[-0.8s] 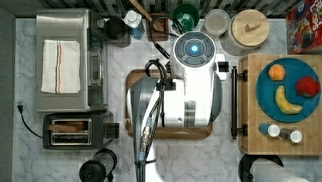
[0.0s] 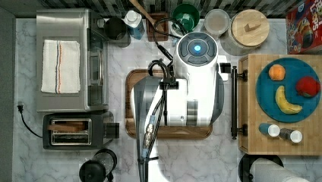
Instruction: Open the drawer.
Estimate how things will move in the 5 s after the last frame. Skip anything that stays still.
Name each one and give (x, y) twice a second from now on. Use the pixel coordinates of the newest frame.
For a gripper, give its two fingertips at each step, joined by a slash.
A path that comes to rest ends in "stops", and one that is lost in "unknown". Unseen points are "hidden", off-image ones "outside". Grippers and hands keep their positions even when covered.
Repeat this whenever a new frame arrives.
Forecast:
gripper: (199, 91)/(180, 74) (204, 91)/(182, 79) (215, 96)/(191, 92) (236, 102)/(212, 97) (253, 105)/(228, 100) (251, 103)/(227, 99) (249, 100)/(224, 96) (249, 82)/(227, 82) (241, 87)/(220, 86) (240, 95)/(219, 94) (236, 99)/(215, 97)

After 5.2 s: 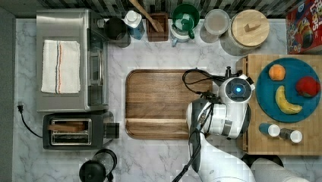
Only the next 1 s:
wooden drawer with black handle: (268, 104) (259, 104) (250, 104)
gripper: (235, 100)/(214, 97) (229, 98)/(209, 94) (214, 95)/(195, 90)

